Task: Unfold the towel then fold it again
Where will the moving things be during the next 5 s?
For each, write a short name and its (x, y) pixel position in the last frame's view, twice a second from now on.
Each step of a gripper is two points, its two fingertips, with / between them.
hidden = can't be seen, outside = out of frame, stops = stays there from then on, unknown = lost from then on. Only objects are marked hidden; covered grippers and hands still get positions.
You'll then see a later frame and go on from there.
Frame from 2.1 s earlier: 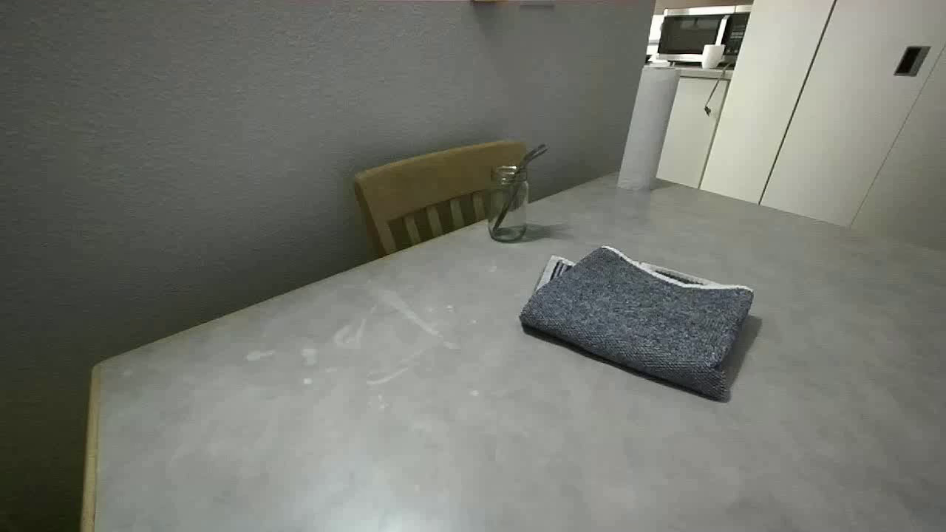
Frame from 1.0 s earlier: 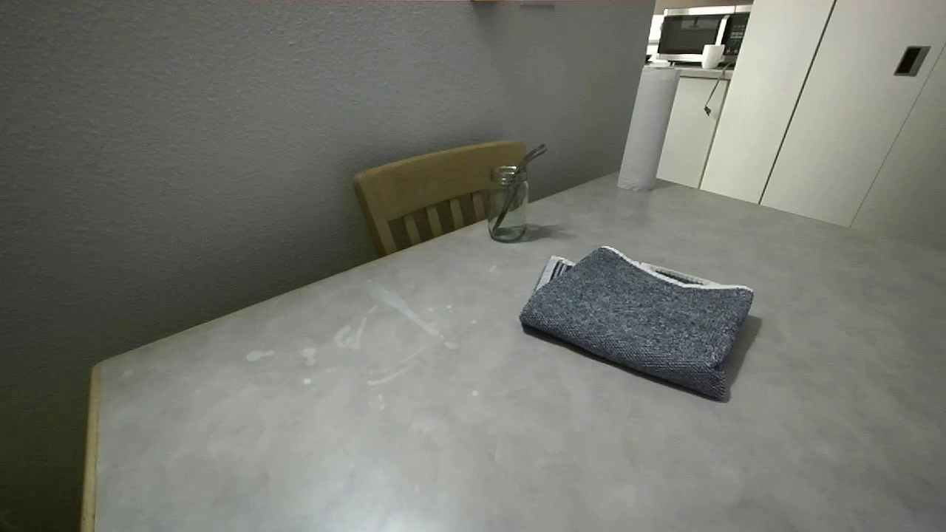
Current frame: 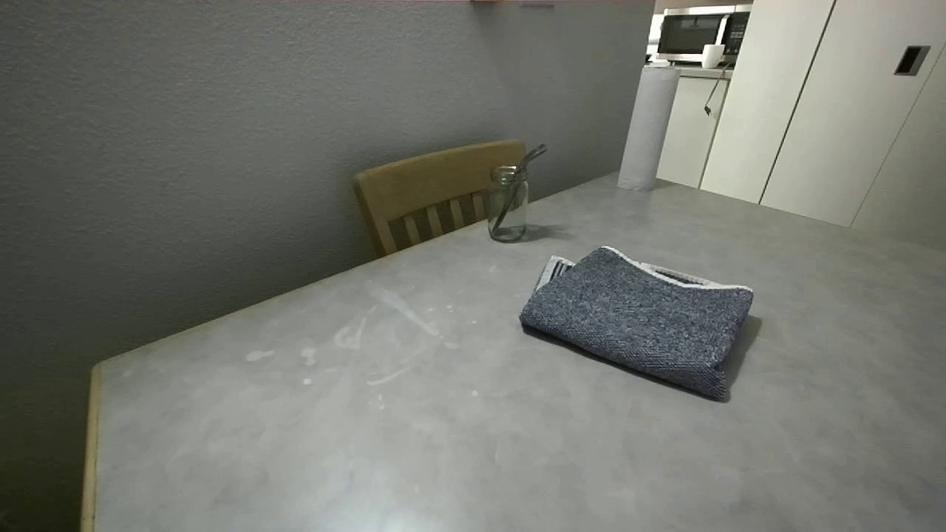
gripper: outside outside outside outside (931, 230)/(881, 190) (870, 258)/(818, 227) (888, 280)/(860, 265) (910, 281)/(921, 278) (893, 284)/(900, 283) (849, 273)/(852, 273) (828, 269)/(834, 271)

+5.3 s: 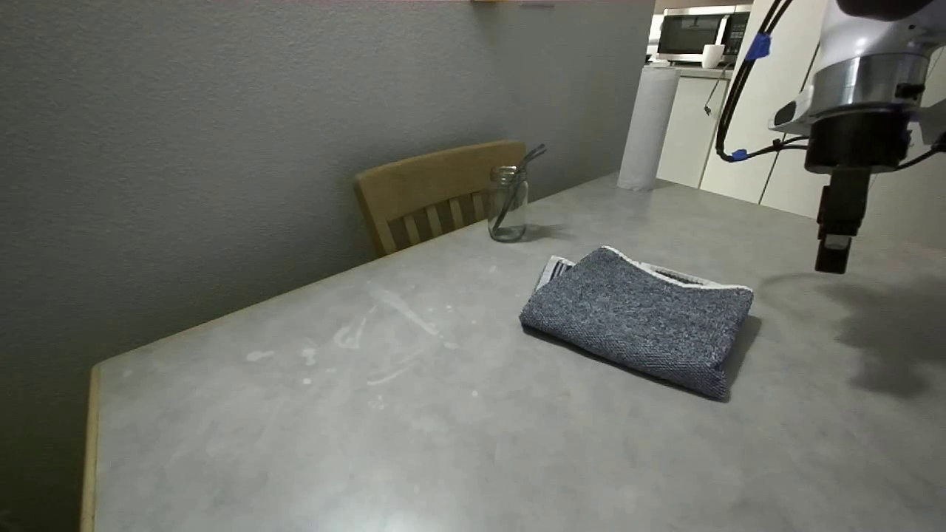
gripper: (825, 271)/(832, 273) (784, 295)/(786, 299) (775, 295)/(768, 300) (768, 291)/(754, 291) (735, 299)/(719, 292) (736, 305)/(719, 298) (740, 318)/(722, 313) (738, 315)/(720, 310) (715, 289)/(698, 284) (715, 294)/(699, 288) (722, 299)/(706, 294)

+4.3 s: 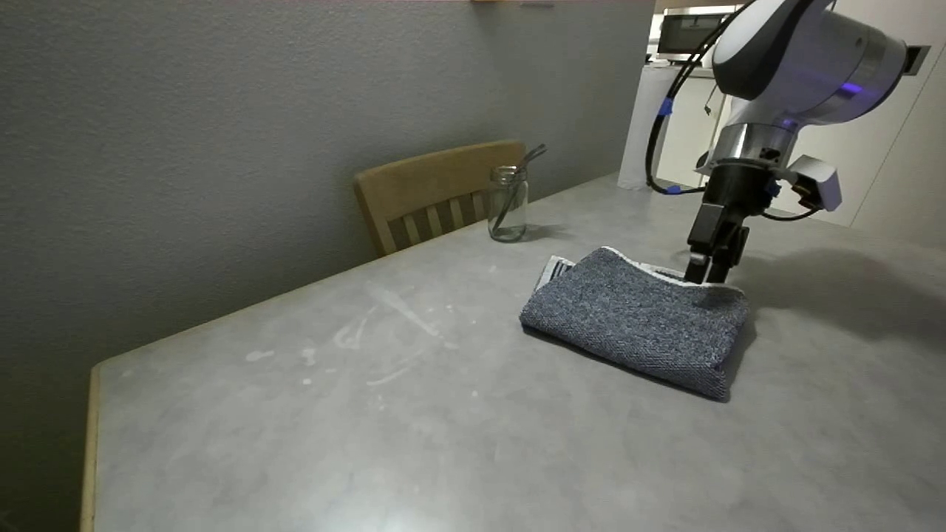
gripper: (712, 290)/(696, 284) (722, 298)/(705, 293) (717, 303)/(706, 299) (712, 307)/(710, 306) (719, 297)/(718, 296) (707, 274)/(708, 274) (697, 278)/(699, 278) (693, 286)/(696, 286) (692, 299)/(697, 298) (696, 296)/(701, 295) (687, 320)/(692, 318)

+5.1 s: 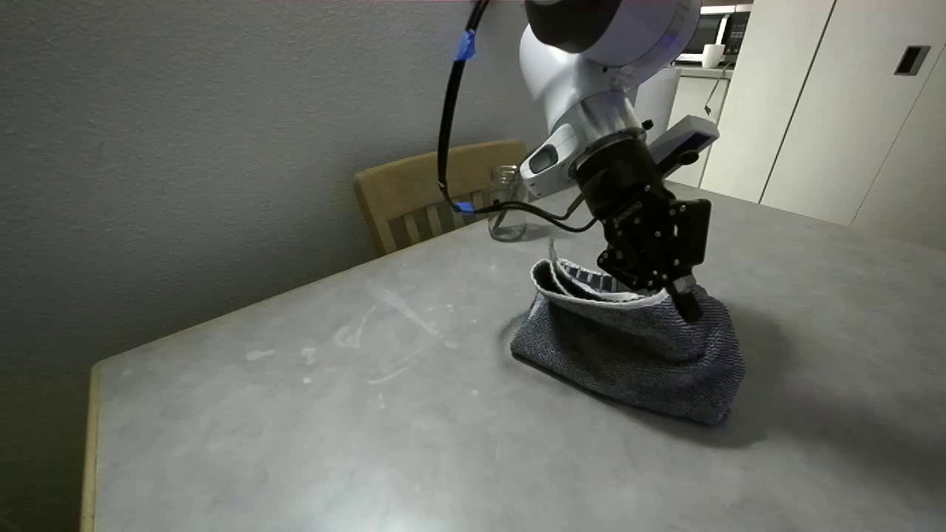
blue-grey striped towel: (633, 338) (629, 342) (624, 346) (615, 354) (597, 375) (584, 400) (582, 407) (584, 407) (586, 406) (589, 404) (605, 383)
gripper: (685, 323)/(690, 322) (689, 332)/(694, 330) (688, 344)/(693, 342) (670, 364)/(674, 363) (627, 428)/(630, 430) (583, 509)/(585, 513) (574, 495)/(591, 531) (570, 397)/(590, 442) (625, 375)/(632, 398) (648, 369)/(647, 374) (656, 346)/(656, 346)

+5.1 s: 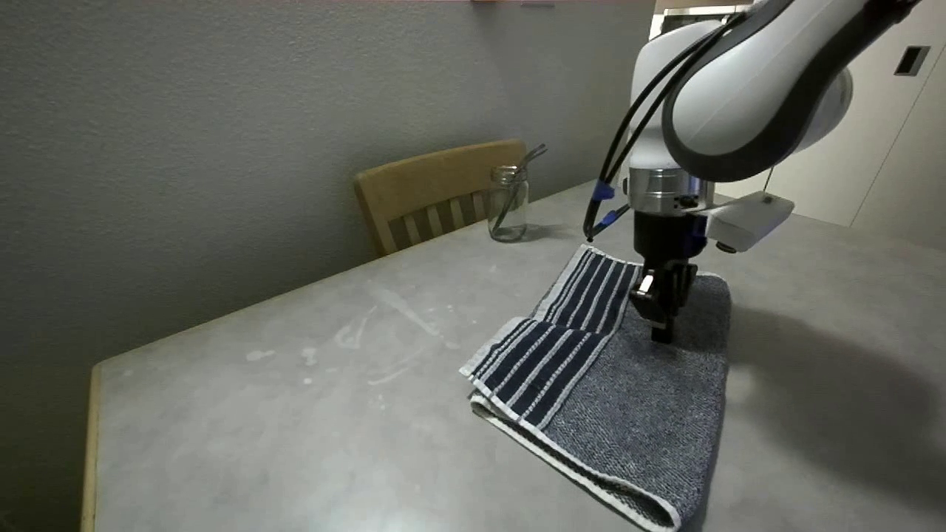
blue-grey striped towel: (609, 377) (621, 366) (625, 364) stops
gripper: (661, 341)/(660, 341) (671, 336)/(671, 336) (671, 336)/(671, 336) (673, 336)/(670, 336) (710, 332)/(677, 335) (717, 313)/(670, 328) (691, 331)/(655, 357) (672, 367)/(648, 404) (666, 381)/(656, 423) (666, 382)/(654, 424) (629, 366)/(599, 412)

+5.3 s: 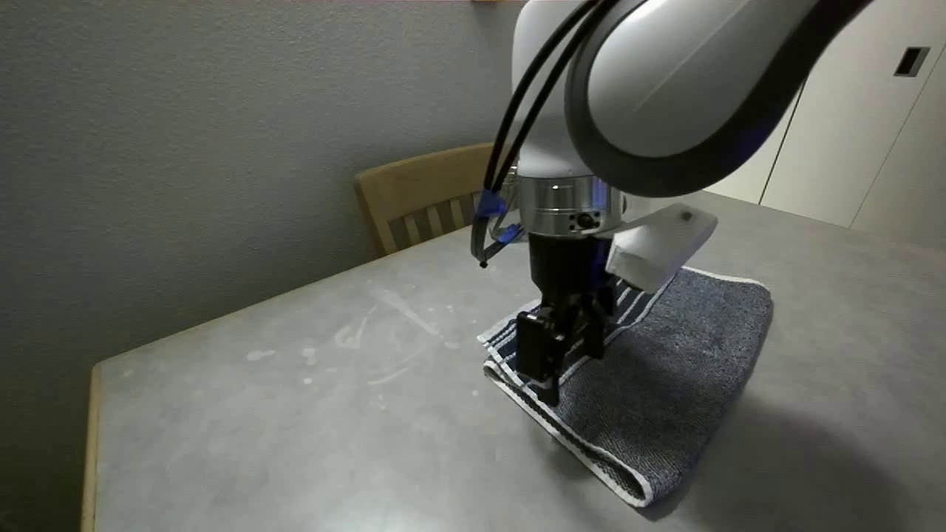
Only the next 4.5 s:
gripper: (591, 355)/(552, 399) (562, 362)/(512, 403) (575, 352)/(521, 400) (584, 353)/(527, 408) (595, 360)/(538, 417) (600, 368)/(545, 425) (589, 366)/(537, 422) (577, 366)/(527, 424) (577, 365)/(527, 423) (582, 353)/(535, 411)

